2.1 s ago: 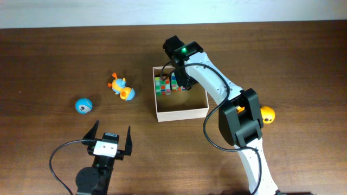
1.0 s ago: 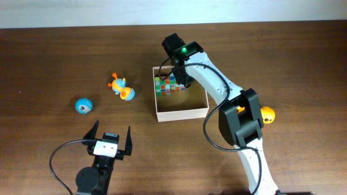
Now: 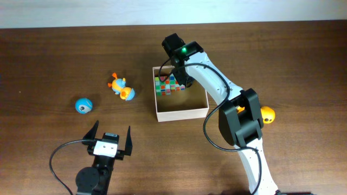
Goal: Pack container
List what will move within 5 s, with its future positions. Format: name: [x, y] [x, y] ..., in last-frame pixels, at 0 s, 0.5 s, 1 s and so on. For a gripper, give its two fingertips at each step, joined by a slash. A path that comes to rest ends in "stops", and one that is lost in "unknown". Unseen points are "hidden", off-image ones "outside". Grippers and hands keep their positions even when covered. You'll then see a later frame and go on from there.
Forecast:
yellow animal toy: [255, 115] [255, 115] [255, 115] [255, 115] [255, 115] [255, 115] [255, 115] [254, 114] [250, 112] [248, 107] [248, 108]
robot's right gripper: [187, 78]/[194, 75] [187, 78]/[196, 73] [189, 65]/[199, 61] [217, 62]/[239, 62] [223, 55]/[247, 56] [244, 76]/[274, 79] [251, 101]/[275, 111] [251, 102]/[268, 110] [253, 100]/[263, 104] [249, 93]/[260, 96] [237, 94]/[248, 95]

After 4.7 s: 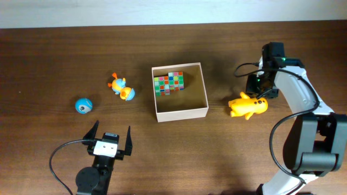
yellow animal toy: [248, 106] [248, 110] [249, 111] [249, 112] [249, 111] [247, 98] [247, 81] [194, 90] [175, 93] [174, 96] [173, 98]
robot's right gripper: [247, 92]/[258, 94] [230, 96]/[241, 96] [234, 99]/[246, 99] [242, 106]/[253, 107] [247, 104]/[247, 104] [248, 94]/[248, 94] [246, 70]/[246, 70] [195, 77]/[195, 77] [181, 78]/[181, 78] [179, 83]/[179, 83] [173, 90]/[173, 90]

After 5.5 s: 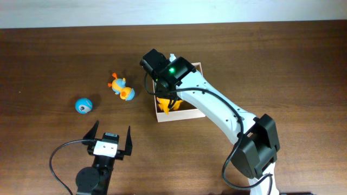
robot's left gripper: [99, 122]/[128, 127] [99, 122]/[128, 127] [99, 122]/[128, 127] [99, 122]/[128, 127] [99, 122]/[128, 127] [102, 121]/[131, 128] [96, 102]/[127, 111] [113, 86]/[140, 93] [111, 88]/[138, 89] [104, 82]/[130, 76] [112, 92]/[134, 86]
robot's right gripper: [175, 93]/[175, 93] [171, 94]/[179, 95] [171, 95]/[181, 95] [209, 62]/[226, 66] [269, 52]/[293, 69] [275, 53]/[298, 72] stops

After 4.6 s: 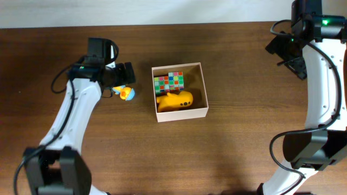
blue and orange duck toy: [121, 88] [121, 88] [121, 88] [121, 89] [120, 88] [121, 75] [141, 74] [178, 82] [198, 92] stops
robot's left gripper: [106, 82]/[131, 77] [112, 92]/[134, 87] [114, 99]/[135, 94] [125, 96]/[129, 95] [124, 95]/[125, 95] [118, 76]/[119, 76] [153, 81]/[155, 82] [188, 83]/[190, 83] [204, 98]/[206, 98] [199, 96]/[202, 96] [195, 97]/[206, 96]

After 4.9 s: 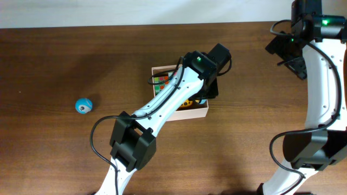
blue and orange duck toy: [199, 93] [199, 95] [198, 97] [196, 98] stops
robot's left gripper: [195, 97]/[206, 96] [195, 99]/[207, 98] [190, 101]/[213, 99] [191, 94]/[214, 92] [169, 74]/[192, 69] [162, 82]/[186, 84] [165, 84]/[182, 87] [181, 87]/[198, 91] [187, 94]/[203, 100] [185, 95]/[201, 100] [180, 92]/[196, 97]

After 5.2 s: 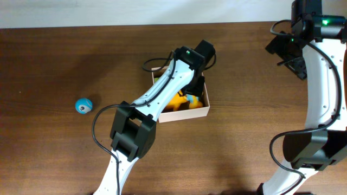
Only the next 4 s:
robot's left gripper: [178, 90]/[194, 94] [179, 82]/[194, 86] [175, 82]/[191, 86] [174, 83]/[189, 87] [174, 85]/[189, 89] [175, 89]/[190, 93] [176, 85]/[191, 89] stops

